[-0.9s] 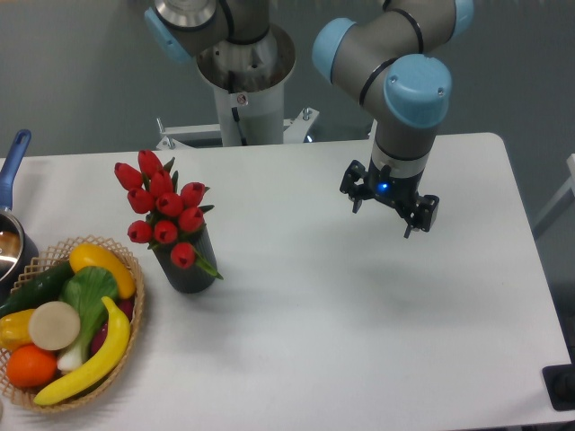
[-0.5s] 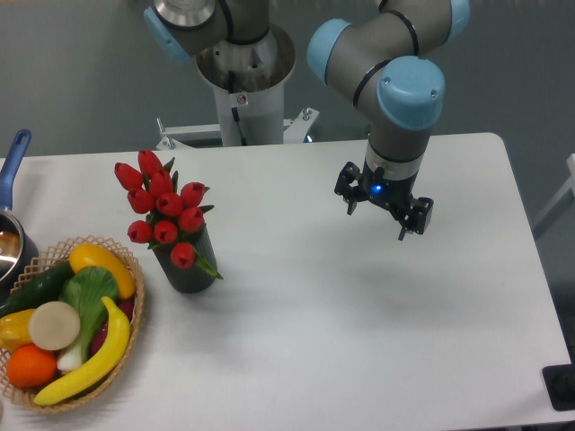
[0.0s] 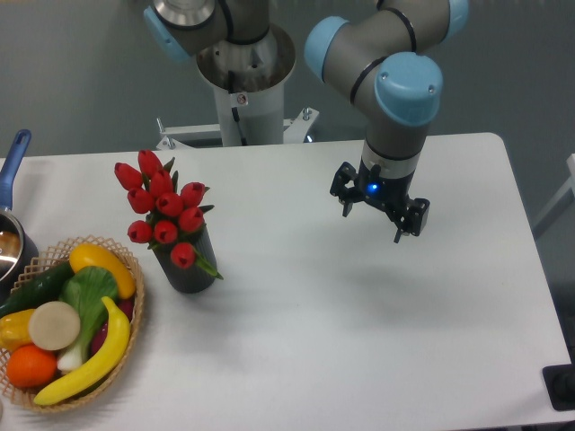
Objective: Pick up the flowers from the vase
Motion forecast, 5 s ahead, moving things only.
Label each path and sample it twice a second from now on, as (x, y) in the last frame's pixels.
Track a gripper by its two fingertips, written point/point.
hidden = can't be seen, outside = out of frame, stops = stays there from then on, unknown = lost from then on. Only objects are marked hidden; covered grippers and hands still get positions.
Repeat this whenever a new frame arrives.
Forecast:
red tulip bouquet: (167, 213) (167, 213) (167, 213) (167, 213) (165, 214) (161, 215) (158, 215) (157, 203) (159, 191) (163, 179) (175, 168)
gripper: (393, 238)/(346, 215) (382, 246)/(334, 220) (335, 238)/(290, 210) (257, 224)/(219, 189) (226, 231)/(190, 192) (204, 238)/(170, 196) (188, 241)/(161, 205) (173, 223)/(170, 219) (167, 210)/(166, 208) (173, 202)/(171, 201) (175, 190)/(173, 188)

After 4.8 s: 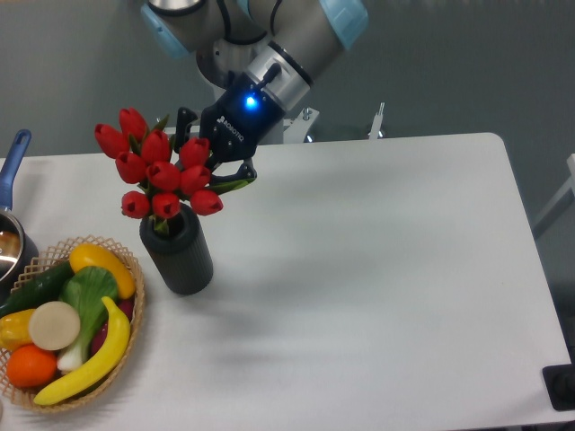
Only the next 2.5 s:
red tulip bouquet: (164, 172) (187, 163) (210, 154) (242, 154) (316, 195) (349, 230)
gripper: (174, 194)/(172, 192) (182, 177)/(180, 175) (186, 167)/(184, 165) (255, 177)/(252, 175) (332, 203)/(329, 202) (380, 222)/(376, 221)

